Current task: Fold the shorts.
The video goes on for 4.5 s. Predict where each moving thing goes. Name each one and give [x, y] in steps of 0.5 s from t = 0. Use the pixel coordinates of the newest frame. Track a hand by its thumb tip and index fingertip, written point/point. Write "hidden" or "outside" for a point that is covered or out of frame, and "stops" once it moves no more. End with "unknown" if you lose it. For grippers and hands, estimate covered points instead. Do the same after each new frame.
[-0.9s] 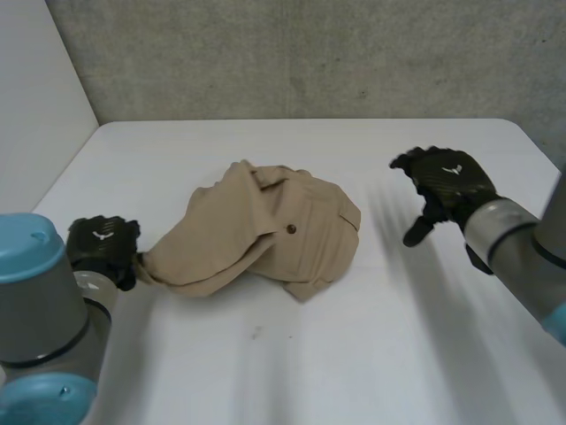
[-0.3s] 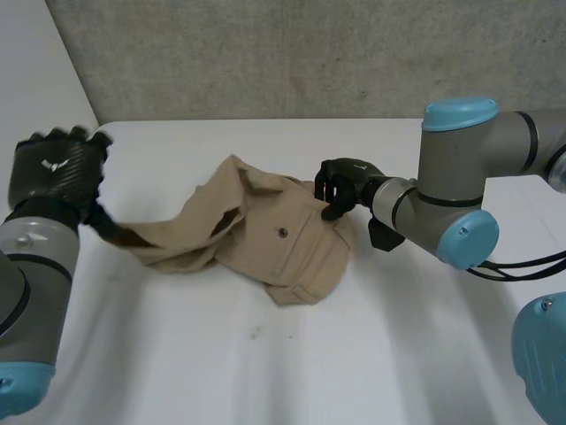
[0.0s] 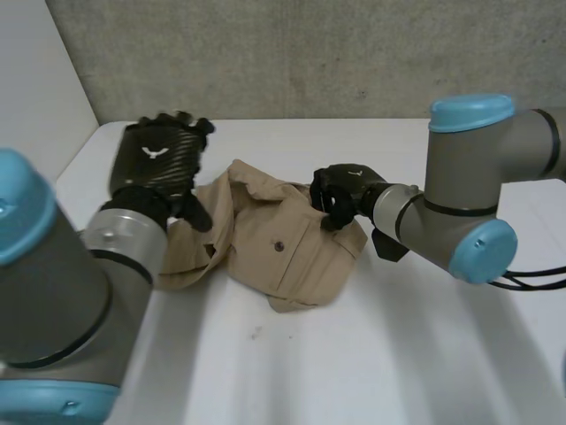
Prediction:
tan shorts: [260, 235] [269, 242] [262, 239] [271, 212] [279, 185] [298, 109] [288, 172] [291, 212] [304, 237] [314, 257]
left robot hand: [205, 227]/[208, 126] [214, 240]/[198, 160] [180, 229]/[178, 195] [169, 169]/[170, 132] [157, 108]/[162, 69] outside [210, 252]/[220, 210] [222, 236]/[230, 198] [240, 208]/[246, 179] [255, 186]/[259, 164]
right robot hand: [325, 224]/[317, 204] [342, 262]/[332, 242] [348, 264]/[334, 187] [379, 180]/[365, 121] [410, 97]/[396, 55] outside [376, 229]/[353, 197] [384, 232]/[364, 202] [398, 236]/[382, 211] [409, 239]/[397, 219]

